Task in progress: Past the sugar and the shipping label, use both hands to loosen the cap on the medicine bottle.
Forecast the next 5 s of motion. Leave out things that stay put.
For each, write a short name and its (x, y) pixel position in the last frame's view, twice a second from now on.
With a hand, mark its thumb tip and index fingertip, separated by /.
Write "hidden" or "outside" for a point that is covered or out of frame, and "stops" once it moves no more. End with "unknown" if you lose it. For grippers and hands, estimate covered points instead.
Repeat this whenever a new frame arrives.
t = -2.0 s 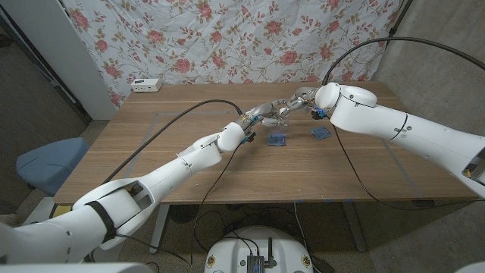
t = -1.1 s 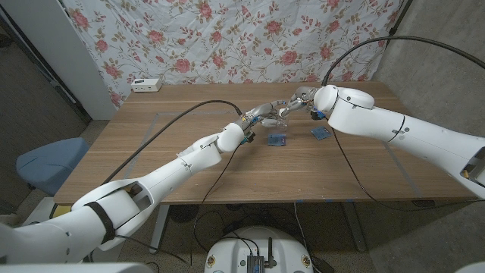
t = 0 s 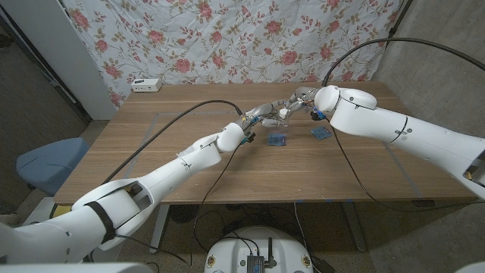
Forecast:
right robot hand: (286, 114)/(286, 107) (289, 113)/(284, 107) (289, 111)/(283, 107) (289, 112)/(281, 108) (289, 112)/(280, 108) (289, 111)/(280, 108) (288, 113)/(280, 108) (283, 114)/(281, 107) (278, 112)/(283, 105) stops

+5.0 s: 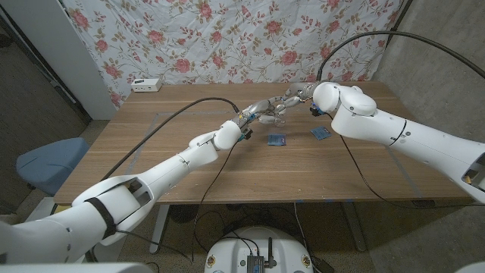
right robot hand: (276, 109)/(284, 103) (275, 109)/(284, 103) (276, 108)/(283, 102) (276, 108)/(283, 102) (277, 109)/(283, 102) (278, 110)/(283, 102) (281, 110)/(282, 101) (283, 110)/(281, 101) (284, 109)/(280, 101) stops

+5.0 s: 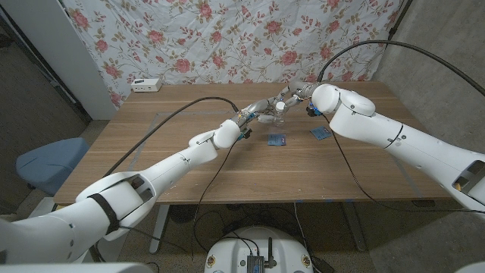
clear plastic medicine bottle: (278, 118) (278, 118) (278, 118) (277, 118) (275, 117) (272, 117) (268, 116) (262, 116) (258, 118) (254, 119) (251, 122)
white bottle cap: (280, 106) (280, 106) (280, 106) (281, 104) (283, 103) (285, 101) (288, 100) (291, 101) (293, 102) (294, 103) (294, 107)
left robot hand: (274, 119)/(283, 98) (274, 119)/(282, 98) (273, 120)/(281, 98) (272, 120)/(280, 98) (270, 121)/(278, 98) (269, 121)/(277, 98) (264, 121)/(272, 97) (259, 122)/(265, 97) (255, 124)/(260, 98) (251, 125)/(255, 99) (248, 128)/(252, 102)
right robot hand: (286, 106)/(277, 101) (285, 106)/(277, 101) (285, 105)/(277, 100) (286, 104)/(278, 99) (288, 103)/(280, 97) (290, 101)/(282, 96) (293, 100)/(286, 95) (295, 99)/(289, 95) (296, 100)/(290, 97) (298, 102)/(291, 99) (298, 105)/(292, 103)

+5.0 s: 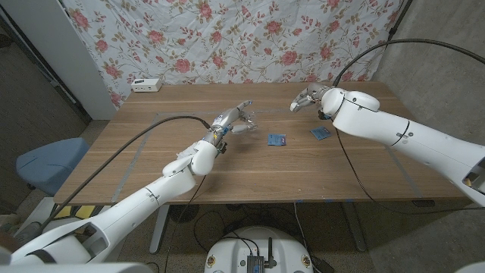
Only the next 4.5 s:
clear plastic medicine bottle: (251, 122) (249, 124) (247, 127) (245, 129) (245, 132) (244, 134) stops
white bottle cap: (294, 107) (293, 110) (292, 113) (291, 116) (291, 119) (292, 122) (292, 123) (293, 125) stops
left robot hand: (248, 128)/(252, 102) (246, 130)/(249, 105) (244, 133)/(248, 107) (243, 135)/(246, 110) (242, 138)/(246, 112) (242, 140)/(245, 114) stops
right robot hand: (298, 105)/(292, 103) (296, 108)/(290, 107) (296, 112)/(290, 110) (295, 115)/(289, 113) (295, 118)/(289, 116) (296, 120)/(290, 119) (296, 122)/(291, 120) (297, 123)/(291, 122) stops

